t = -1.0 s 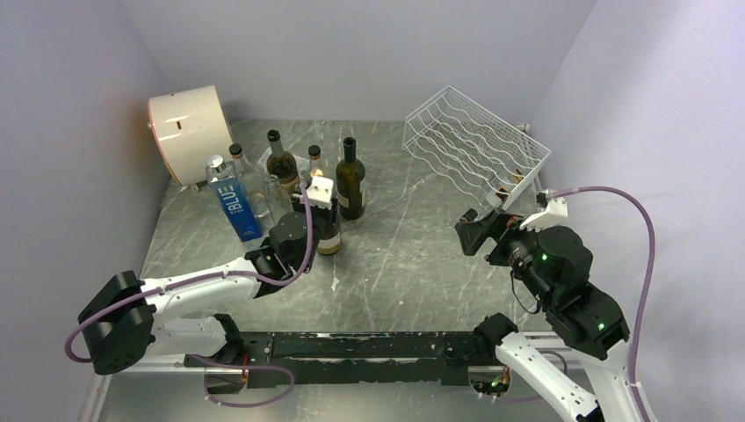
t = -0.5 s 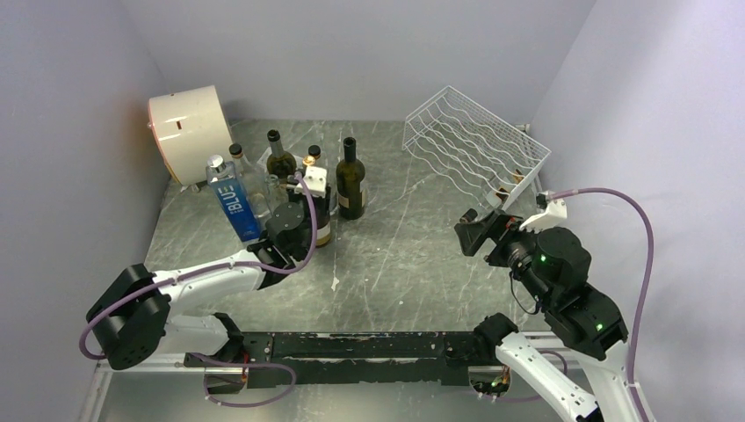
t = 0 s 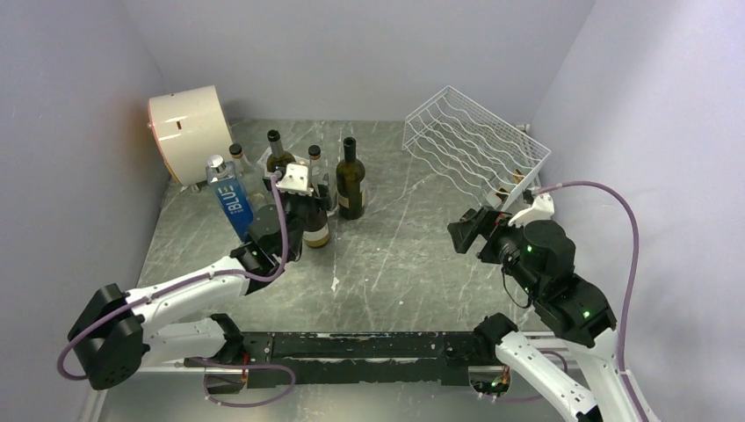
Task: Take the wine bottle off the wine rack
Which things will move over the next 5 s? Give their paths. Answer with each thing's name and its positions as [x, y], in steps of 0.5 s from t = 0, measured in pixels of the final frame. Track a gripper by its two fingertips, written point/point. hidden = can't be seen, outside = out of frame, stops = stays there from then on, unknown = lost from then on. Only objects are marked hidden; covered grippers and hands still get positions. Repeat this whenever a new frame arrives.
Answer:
clear square glass bottle: [502, 190] [502, 190] [502, 190] [502, 190] [502, 190] [502, 190] [491, 194] [433, 211] [410, 224] [402, 240] [401, 245]
robot's left gripper: [293, 167]/[326, 172] [284, 170]/[321, 181] [282, 187]/[315, 205] [274, 197]/[306, 216] [277, 200]/[309, 218] [280, 201]/[311, 219] [279, 201]/[311, 218] [283, 201]/[314, 218] [339, 223]/[356, 256] [394, 245]/[400, 284] [416, 237]/[421, 271]
robot's right gripper: [451, 224]/[484, 230] [430, 223]/[462, 229] [428, 212]/[462, 222] [457, 211]/[486, 227] [455, 213]/[477, 227] [460, 211]/[474, 221] [454, 226]/[463, 231] [420, 254]/[429, 257] [414, 262]/[423, 263] [417, 267]/[426, 267] [422, 268]/[431, 268]

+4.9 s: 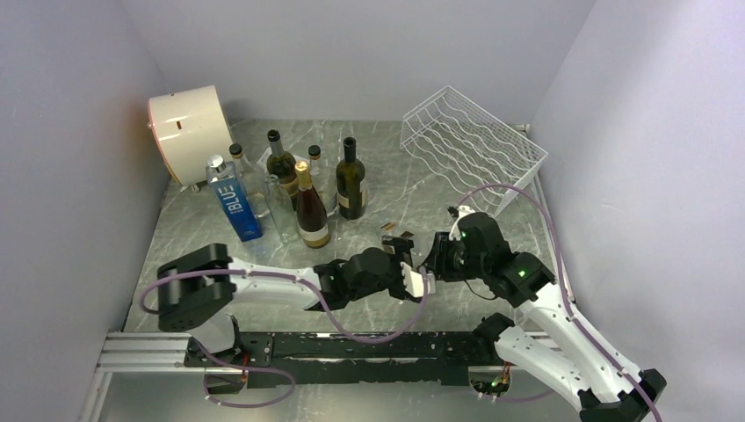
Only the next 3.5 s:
clear square glass bottle: [400, 245] [403, 245] [389, 239] [347, 215] stops
robot's left gripper: [413, 239]/[418, 274] [416, 237]/[423, 261] [388, 225]/[405, 245] [343, 201]/[368, 206] [333, 202]/[365, 207] [325, 195]/[361, 203] [204, 111]/[259, 124] [133, 102]/[192, 112]
robot's right gripper: [421, 269]/[430, 268] [421, 261]/[443, 261] [457, 217]/[490, 224] [455, 228]/[488, 237] [452, 227]/[485, 236] [447, 221]/[481, 228] [476, 156]/[518, 163] [513, 120]/[562, 125]

